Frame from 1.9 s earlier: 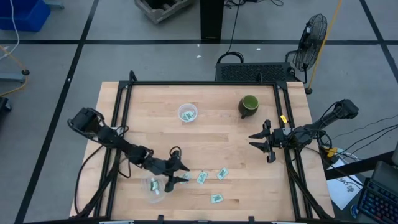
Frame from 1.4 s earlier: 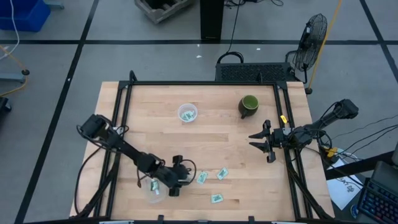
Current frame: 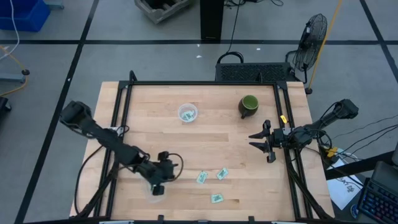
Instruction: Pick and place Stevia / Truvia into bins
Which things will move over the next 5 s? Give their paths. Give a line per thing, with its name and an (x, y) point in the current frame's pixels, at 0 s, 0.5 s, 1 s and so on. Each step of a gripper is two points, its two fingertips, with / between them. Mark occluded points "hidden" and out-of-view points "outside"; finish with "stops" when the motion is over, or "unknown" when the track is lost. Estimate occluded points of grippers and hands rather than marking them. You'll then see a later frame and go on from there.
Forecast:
robot's left gripper: (175, 177)/(175, 178) (157, 183)/(157, 185) (158, 179)/(158, 181) (161, 180)/(162, 188) (180, 179)/(179, 188) (196, 176)/(194, 185) (203, 178)/(201, 186) (202, 176)/(200, 185) (202, 175)/(201, 184) (202, 178)/(202, 180) (196, 179)/(196, 180)

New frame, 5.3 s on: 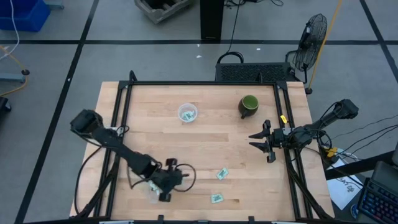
green sweetener packet: (185, 179) hidden hidden hidden hidden hidden hidden (157, 179) stops
robot's left gripper: (179, 184)/(179, 184) (159, 190)/(159, 191) (156, 182)/(156, 184) (156, 178)/(157, 186) (169, 175)/(170, 184) (186, 183)/(183, 193) (189, 187)/(186, 196) (171, 167)/(168, 177) (166, 165)/(162, 174) stops
robot's right gripper: (249, 143)/(249, 138) (249, 143)/(249, 138) (249, 143)/(249, 138) (249, 143)/(249, 138) (249, 143)/(249, 138) (249, 143)/(249, 138) (250, 143)/(249, 137) (252, 135)/(252, 130) (228, 157)/(228, 151) (222, 175)/(221, 166) (224, 177)/(224, 169)

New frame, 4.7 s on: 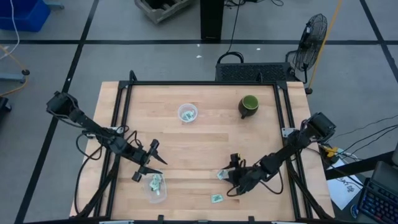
green sweetener packet: (222, 174) (222, 174) (220, 175) (206, 162) (193, 136) (187, 115) stops
robot's left gripper: (167, 165)/(163, 174) (168, 164)/(163, 173) (168, 164)/(163, 173) (168, 164)/(163, 173) (168, 163)/(164, 172) (168, 163)/(164, 172) (168, 163)/(164, 172) (168, 162)/(164, 171) (170, 158)/(167, 167) (188, 161)/(187, 170) (210, 180)/(209, 189)
robot's right gripper: (224, 179)/(223, 169) (224, 176)/(224, 170) (221, 174)/(221, 171) (208, 161)/(208, 158) (194, 137)/(194, 134) (191, 108)/(192, 107) (189, 108)/(190, 107) (187, 111)/(190, 104) (197, 137)/(198, 129) (228, 150)/(228, 142) (238, 157)/(236, 149)

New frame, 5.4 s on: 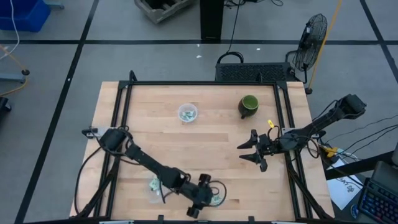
green sweetener packet: (216, 198) (216, 198) (216, 197) (219, 198) (216, 199) (211, 198) (197, 193) (178, 185) (155, 178) (157, 185) (158, 185)
robot's left gripper: (213, 196)/(210, 205) (214, 195)/(211, 203) (216, 192)/(213, 200) (216, 195)/(215, 198) (213, 195)/(213, 195) (210, 190)/(210, 190) (198, 187)/(198, 187) (176, 182)/(176, 182) (154, 178)/(154, 178) (155, 178)/(155, 178) (156, 168)/(156, 170)

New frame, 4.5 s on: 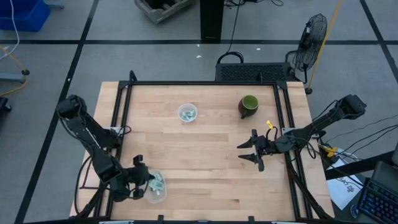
robot's left gripper: (155, 178)/(155, 178) (156, 168)/(156, 170) (155, 169)/(154, 171) (149, 154)/(148, 156) (150, 139)/(150, 140) (151, 132)/(151, 134) (155, 136)/(154, 138) (155, 132)/(155, 134) stops
robot's right gripper: (238, 155)/(237, 147) (238, 155)/(237, 147) (239, 156)/(237, 148) (244, 150)/(241, 142) (248, 144)/(245, 136) (247, 135)/(246, 128) (248, 140)/(246, 133) stops

